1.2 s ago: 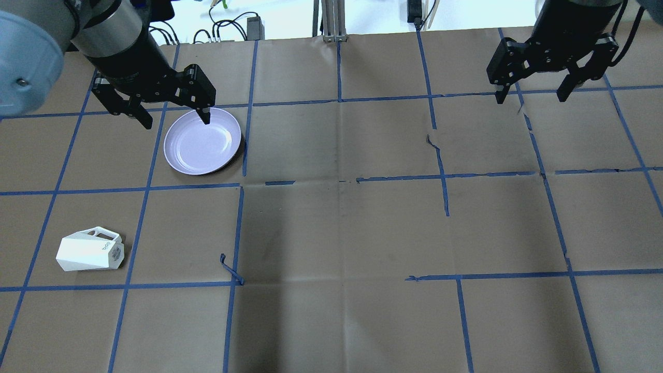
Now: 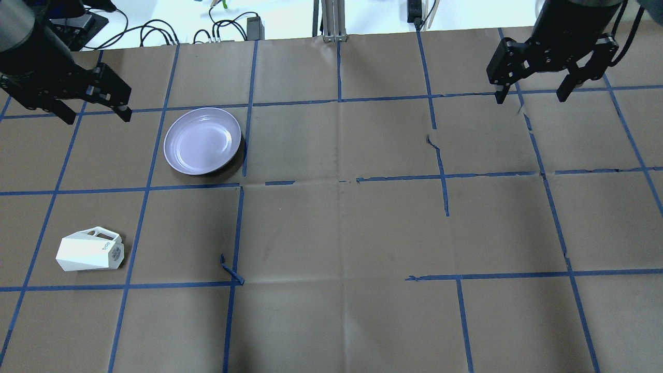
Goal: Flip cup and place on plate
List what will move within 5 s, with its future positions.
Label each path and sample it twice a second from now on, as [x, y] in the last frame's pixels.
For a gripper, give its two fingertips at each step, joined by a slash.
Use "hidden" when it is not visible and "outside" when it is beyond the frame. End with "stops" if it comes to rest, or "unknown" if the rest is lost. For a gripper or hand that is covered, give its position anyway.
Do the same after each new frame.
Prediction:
white faceted cup: [90, 250] [90, 250] [90, 250] [90, 250] [90, 250] [90, 250] [88, 246] [79, 233] [99, 207] [132, 176] [165, 145]
robot's left gripper: [77, 121]/[129, 118] [5, 137]/[53, 138] outside/[7, 172] outside/[9, 206] [36, 239]/[42, 236] [71, 245]/[67, 243] [76, 245]/[75, 244] [64, 224]/[64, 224] [78, 182]/[78, 182] [143, 141]/[144, 141] [181, 129]/[183, 130]

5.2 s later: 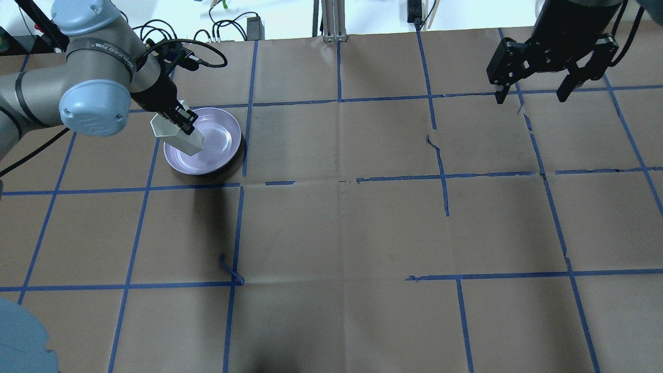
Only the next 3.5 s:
white faceted cup: [177, 134] [184, 141] [190, 146] stops
robot's left gripper: [189, 130]/[190, 130] [196, 136]/[198, 136] [202, 141]/[203, 142] [197, 139]/[209, 145] [182, 123]/[213, 136] [182, 110]/[221, 119] [170, 112]/[219, 116] [160, 124]/[214, 125]

